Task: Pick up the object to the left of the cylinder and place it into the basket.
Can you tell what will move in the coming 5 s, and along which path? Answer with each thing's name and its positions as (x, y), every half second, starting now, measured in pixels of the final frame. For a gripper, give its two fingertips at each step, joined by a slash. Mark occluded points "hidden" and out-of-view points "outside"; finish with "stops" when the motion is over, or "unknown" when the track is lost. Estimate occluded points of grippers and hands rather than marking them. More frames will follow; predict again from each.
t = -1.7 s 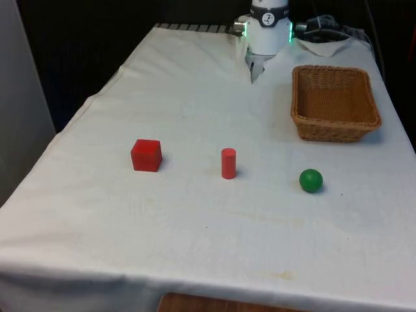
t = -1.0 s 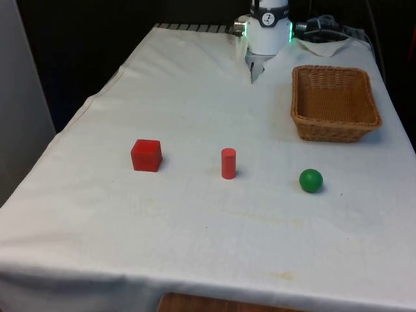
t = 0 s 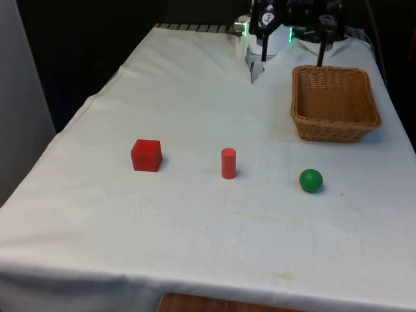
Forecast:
robot gripper: (263, 61)/(319, 66) (262, 86)/(318, 90) (268, 105)/(324, 108) (281, 121)/(336, 121) (298, 131)/(354, 130) (309, 137)/(365, 135) (308, 147)/(363, 147) (304, 159)/(357, 160) (295, 166)/(346, 168) (289, 173)/(338, 175) (284, 177)/(333, 180)

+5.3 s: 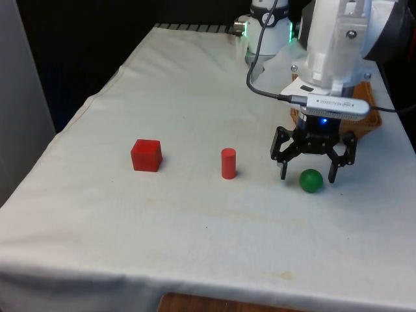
green ball: (311, 181) (309, 181) (307, 181) (313, 172) (316, 164) (319, 148) (322, 131) (324, 112) (326, 93) (327, 84) (327, 74)
robot gripper: (283, 179)/(331, 182) (291, 184)/(322, 186) (293, 185)/(320, 187) (298, 176)/(326, 178) (301, 169)/(329, 171) (304, 153)/(333, 154) (306, 136)/(336, 138) (308, 117)/(338, 119) (311, 99)/(339, 99) (312, 90)/(340, 90) (313, 80)/(340, 80)

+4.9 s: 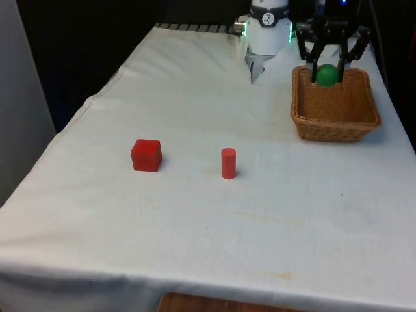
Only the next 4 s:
green ball: (327, 75) (328, 68) (326, 79) (327, 89) (330, 103) (331, 111) stops
robot gripper: (313, 82)/(340, 82) (315, 73)/(340, 73) (313, 84)/(337, 84) (314, 94)/(338, 95) (317, 107)/(340, 107) (317, 114)/(343, 114) (311, 111)/(349, 111) (308, 104)/(350, 105) (306, 100)/(349, 101)

